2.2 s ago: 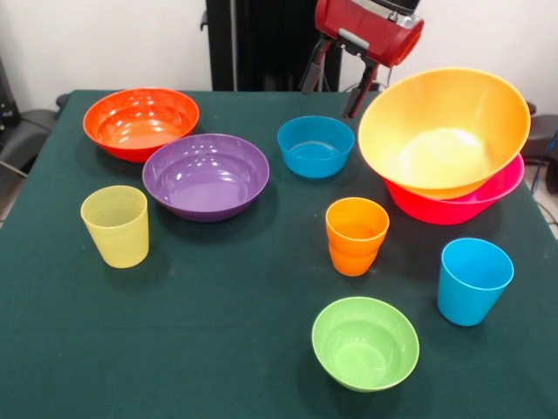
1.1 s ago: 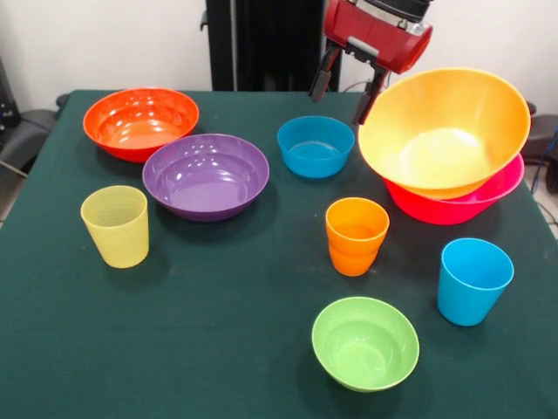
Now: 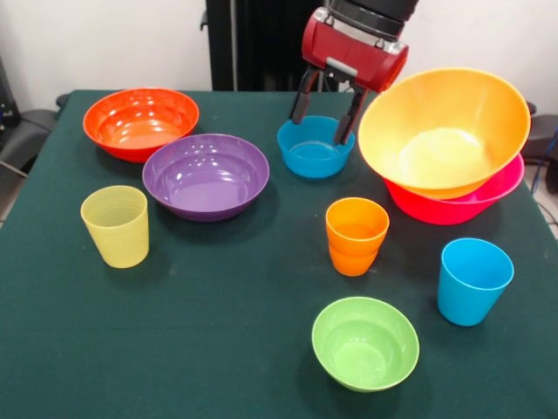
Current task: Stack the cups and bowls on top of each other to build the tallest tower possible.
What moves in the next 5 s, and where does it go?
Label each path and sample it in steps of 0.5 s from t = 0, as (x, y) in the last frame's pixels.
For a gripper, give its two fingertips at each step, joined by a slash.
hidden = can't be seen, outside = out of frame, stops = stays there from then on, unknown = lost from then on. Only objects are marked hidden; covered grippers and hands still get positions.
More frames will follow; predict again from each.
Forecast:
gripper: (334, 145)/(302, 130) (326, 163)/(295, 148) (312, 170)/(282, 156) (306, 171)/(277, 157) (307, 171)/(278, 157) (307, 171)/(278, 157) (319, 176)/(289, 162) (335, 197)/(307, 184) (334, 203)/(306, 190) (333, 205)/(305, 192) (337, 195)/(307, 182)

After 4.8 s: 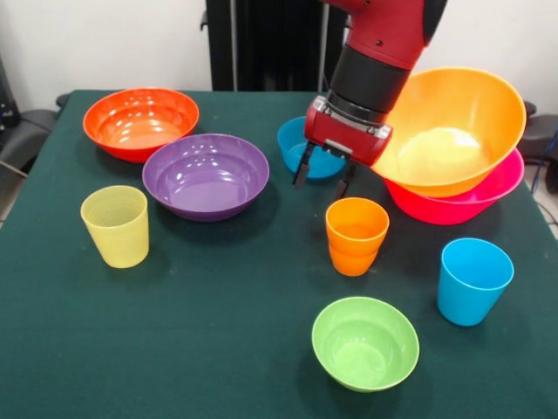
gripper: (333, 204)/(305, 191) (342, 188)/(310, 175) (346, 182)/(313, 169) (344, 185)/(312, 172) (347, 194)/(315, 181) (363, 205)/(330, 191) (371, 209)/(336, 194) (359, 214)/(325, 199) (337, 223)/(306, 208) (332, 232)/(302, 217) (334, 234)/(304, 218)

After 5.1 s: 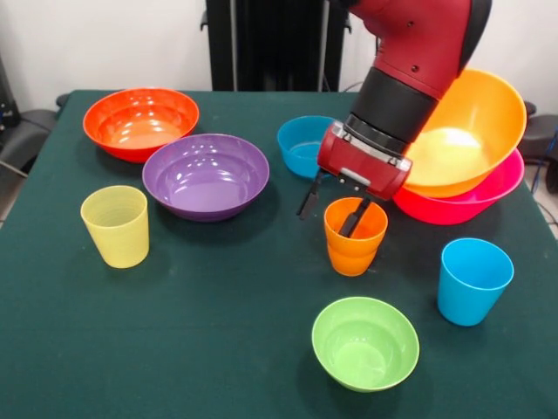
orange cup: (355, 235) (349, 237) (347, 240) (349, 240) (354, 239) (344, 239) stops
gripper: (340, 239)/(310, 223) (344, 259)/(314, 242) (339, 264)/(310, 247) (342, 264)/(312, 247) (352, 258)/(322, 241) (361, 244)/(330, 226) (359, 237)/(328, 220) (354, 236)/(323, 218) (365, 234)/(333, 216) (382, 228)/(349, 210) (396, 228)/(363, 211)

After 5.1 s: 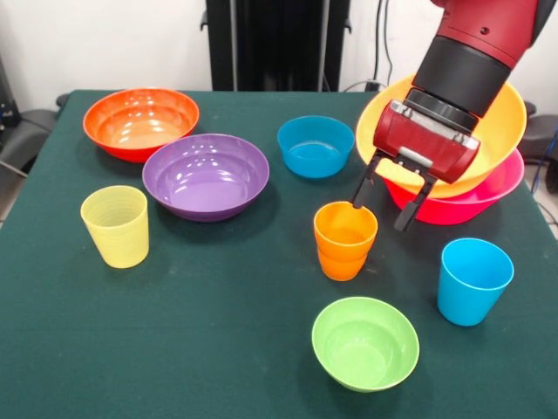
gripper: (397, 228)/(363, 211) (398, 231)/(365, 213) (389, 236)/(358, 219) (382, 242)/(351, 225) (380, 245)/(350, 228) (381, 250)/(351, 233) (374, 252)/(344, 235) (351, 255)/(321, 237) (350, 255)/(319, 237) (357, 256)/(326, 238) (380, 263)/(347, 246)

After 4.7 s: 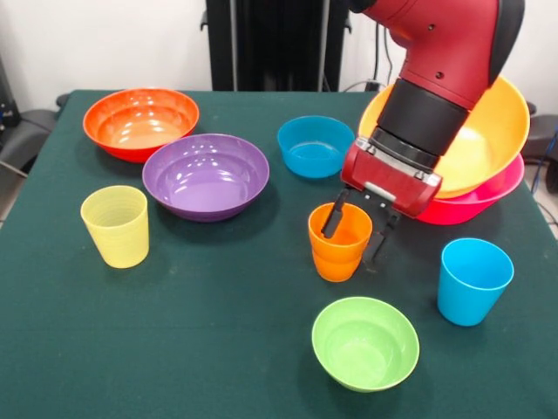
orange cup: (339, 241) (339, 241) (339, 238) (335, 229) stops
gripper: (364, 258)/(332, 240) (383, 265)/(350, 247) (389, 274)/(357, 256) (383, 285)/(352, 268) (374, 258)/(344, 240) (382, 244)/(350, 226) (382, 242)/(351, 223) (371, 236)/(341, 218) (358, 227)/(329, 208) (362, 199)/(333, 180) (307, 173)/(278, 154)

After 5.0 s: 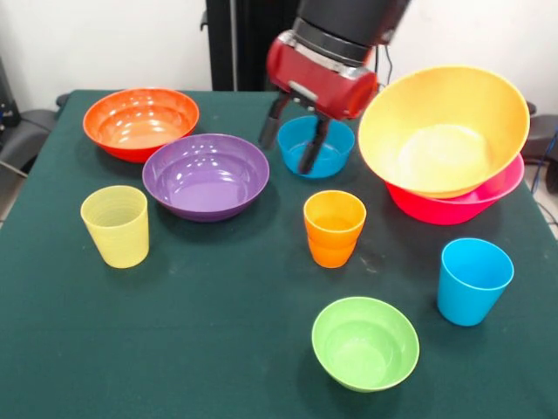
gripper: (298, 171)/(270, 152) (280, 173)/(253, 154) (299, 176)/(270, 158) (277, 176)/(249, 159) (250, 176)/(223, 160) (248, 181)/(220, 165) (226, 182)/(199, 167) (211, 186)/(183, 171) (217, 190)/(188, 176) (202, 193)/(173, 180) (189, 194)/(159, 182)

